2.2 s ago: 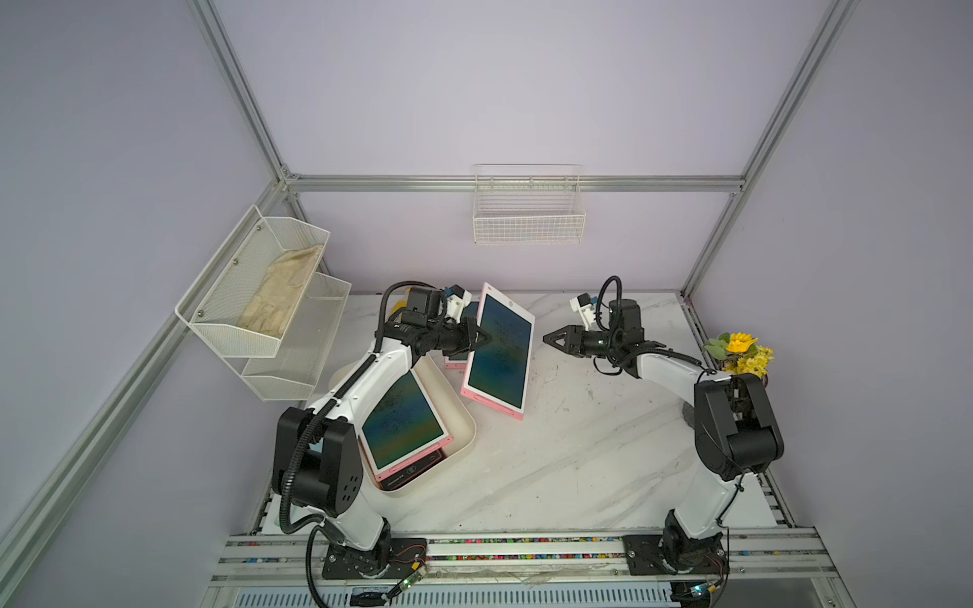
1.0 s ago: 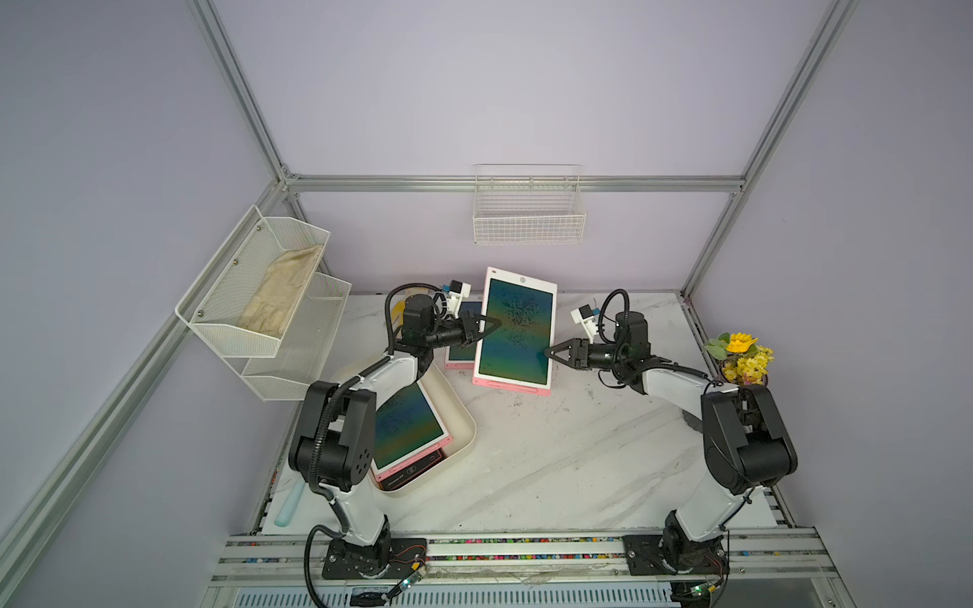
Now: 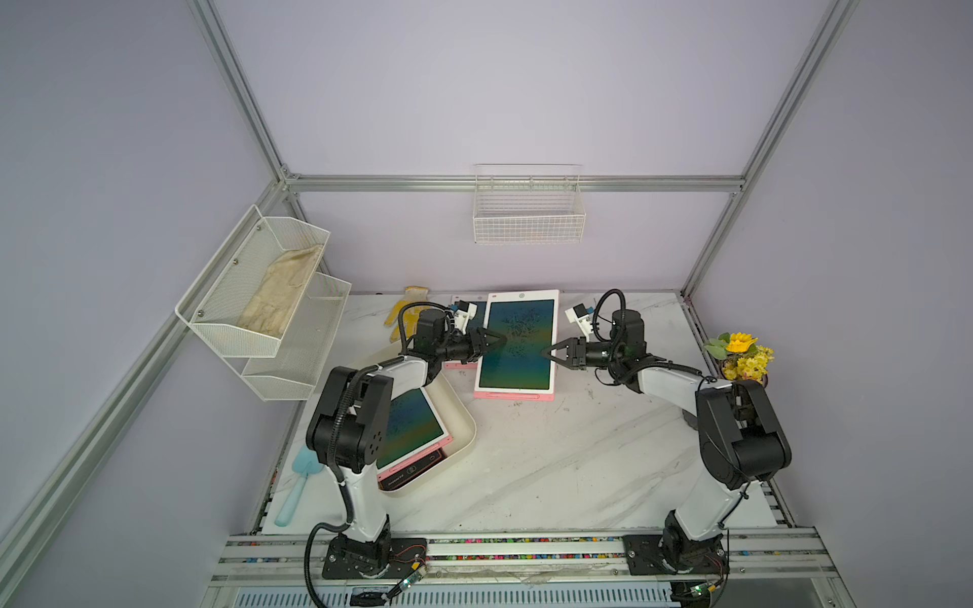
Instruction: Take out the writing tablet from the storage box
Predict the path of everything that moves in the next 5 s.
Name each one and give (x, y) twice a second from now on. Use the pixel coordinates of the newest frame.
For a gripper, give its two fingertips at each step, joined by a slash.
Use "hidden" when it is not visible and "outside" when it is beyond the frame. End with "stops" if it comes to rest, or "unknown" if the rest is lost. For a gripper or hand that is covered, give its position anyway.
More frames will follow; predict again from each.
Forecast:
pink and white writing tablet: (518, 345) (514, 345) (517, 333) (549, 322) (550, 324) (551, 327) (551, 328) (548, 328) stops
robot's left gripper: (501, 345)/(507, 340) (499, 352)/(509, 346) (481, 349)/(498, 341) (461, 354)/(482, 345) (457, 340)/(480, 334) (460, 342)/(482, 335) stops
robot's right gripper: (541, 353)/(542, 354) (538, 353)/(539, 354) (542, 343)/(542, 343) (568, 331)/(569, 332) (571, 330)/(572, 331) (574, 333)/(574, 335) (573, 335)/(573, 336) (566, 335)/(566, 336) stops

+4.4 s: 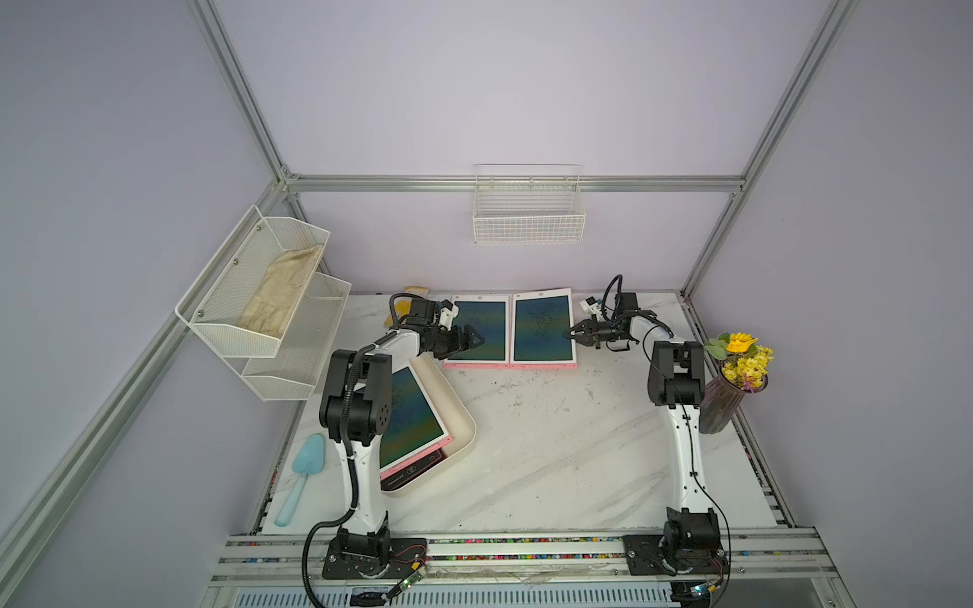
robot's left gripper: (463, 348)/(484, 340) (463, 348)/(483, 340) (463, 348)/(483, 340) (463, 345)/(484, 338) (463, 345)/(484, 338) (463, 345)/(484, 337) (464, 345)/(484, 337) (457, 333)/(479, 326) (393, 357)/(425, 344) (358, 403)/(395, 382) (363, 408)/(398, 388)
robot's right gripper: (563, 335)/(563, 337) (561, 334)/(563, 337) (561, 332)/(564, 335) (562, 334)/(565, 337) (563, 331)/(568, 334) (565, 330)/(572, 334) (568, 333)/(576, 336) (574, 334)/(585, 338) (547, 344)/(561, 346) (448, 359)/(462, 354) (433, 384)/(447, 379)

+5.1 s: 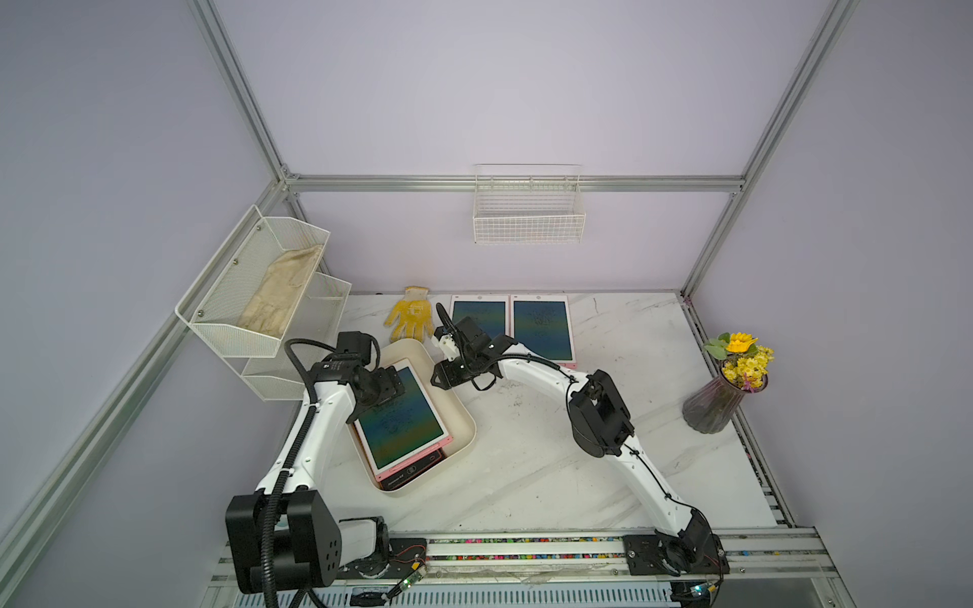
robot's left gripper: (363, 408)/(398, 389) (350, 417)/(386, 394) (340, 431)/(373, 404) (348, 433)/(377, 408) (352, 433)/(378, 409) stops
robot's right gripper: (432, 383)/(445, 378) (426, 363)/(441, 357) (398, 384)/(415, 375) (404, 394)/(422, 386) (406, 394)/(425, 386) (408, 394)/(428, 386) (409, 403)/(426, 397) (409, 399)/(423, 394) (414, 397)/(422, 394) (407, 397)/(412, 395) (406, 407)/(412, 405)

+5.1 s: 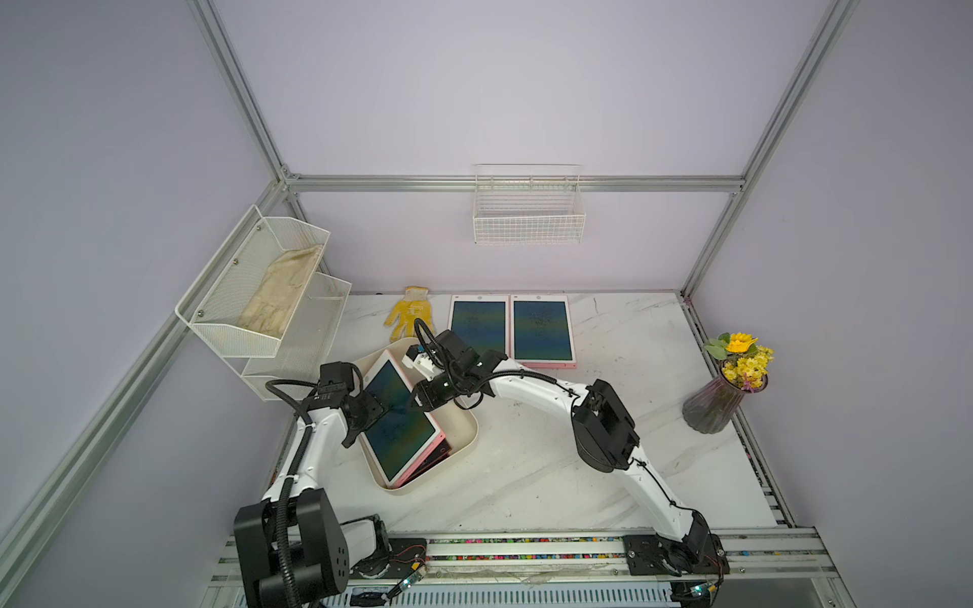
pink and white writing tablet: (398, 418) (398, 418) (414, 385) (437, 345) (485, 321) (531, 324) (562, 322) (583, 315) (602, 312) (611, 314) (611, 321)
red writing tablet: (400, 436) (401, 432) (411, 416) stops
robot's left gripper: (357, 431)/(380, 409) (358, 419)/(382, 396) (362, 414)/(386, 391) (373, 408)/(397, 386) (398, 387)/(426, 371) (420, 365)/(449, 352) (452, 361)/(480, 352) (464, 353)/(492, 346) (470, 348)/(497, 342) (476, 356)/(501, 350) (477, 357)/(502, 351)
robot's right gripper: (405, 410)/(411, 407) (411, 406)/(412, 405) (428, 371)/(430, 371) (448, 341)/(449, 341) (501, 317)/(503, 317) (539, 326)/(541, 327) (599, 315)/(600, 316) (605, 313)/(607, 314) (616, 311)/(617, 312) (635, 313)/(636, 314) (631, 321)/(632, 322)

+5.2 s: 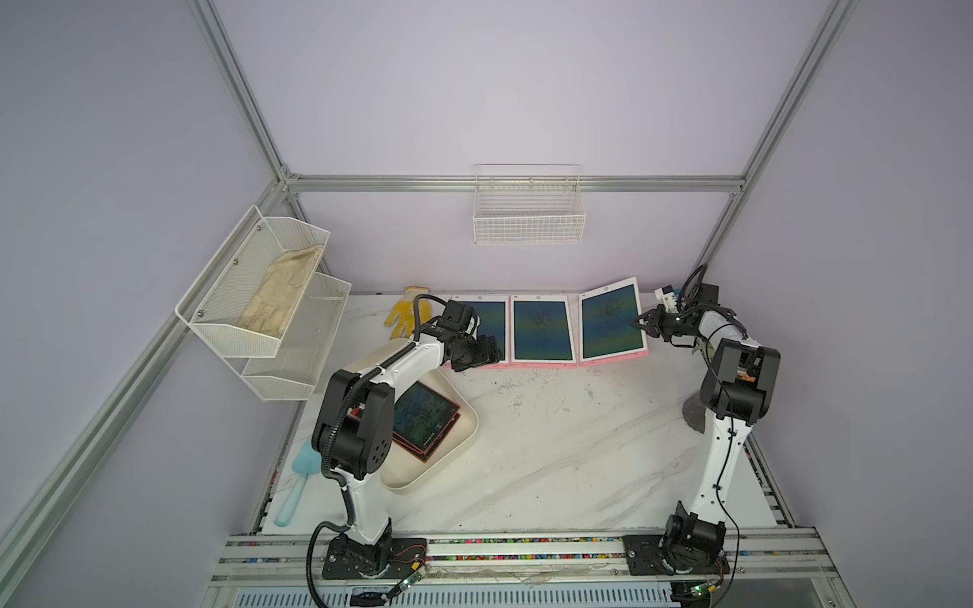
pink and white writing tablet: (611, 321) (613, 322) (613, 322) (610, 322) (608, 324) (609, 327) (608, 330) (605, 331) (604, 331) (600, 331) (590, 331)
robot's left gripper: (477, 361)/(502, 355) (477, 364)/(502, 358) (478, 365)/(502, 359) (479, 365)/(503, 359) (479, 365)/(503, 359) (479, 365)/(503, 359) (479, 365)/(503, 359) (479, 365)/(503, 359) (475, 364)/(499, 358) (452, 363)/(476, 356) (443, 361)/(467, 353)
robot's right gripper: (631, 322)/(632, 323) (631, 322)/(633, 324) (632, 322)/(634, 324) (629, 322)/(631, 324) (626, 328)/(630, 330) (626, 330)/(633, 334) (628, 331)/(638, 336) (624, 326)/(636, 331) (621, 323)/(633, 328) (616, 324)/(627, 327) (608, 331)/(620, 333)

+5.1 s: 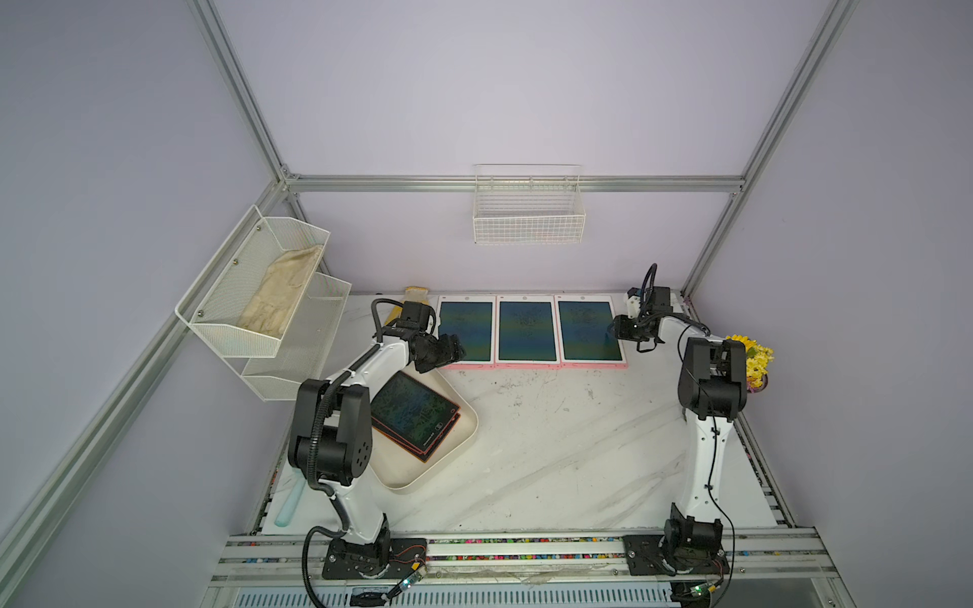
robot's left gripper: (441, 362)/(465, 353) (438, 352)/(461, 343) (406, 338)/(430, 326) (377, 356)/(405, 343) (369, 385)/(398, 371) (373, 423)/(400, 404) (377, 422)/(401, 401) (377, 426)/(400, 405) (380, 425)/(402, 405) (384, 419)/(406, 399) (389, 413)/(410, 395)
robot's right gripper: (607, 332)/(619, 334) (607, 341)/(619, 343) (613, 342)/(627, 346) (600, 309)/(614, 313) (552, 311)/(565, 313) (458, 336)/(470, 333) (432, 354)/(444, 350) (424, 361)/(436, 357) (422, 370)/(433, 366) stops

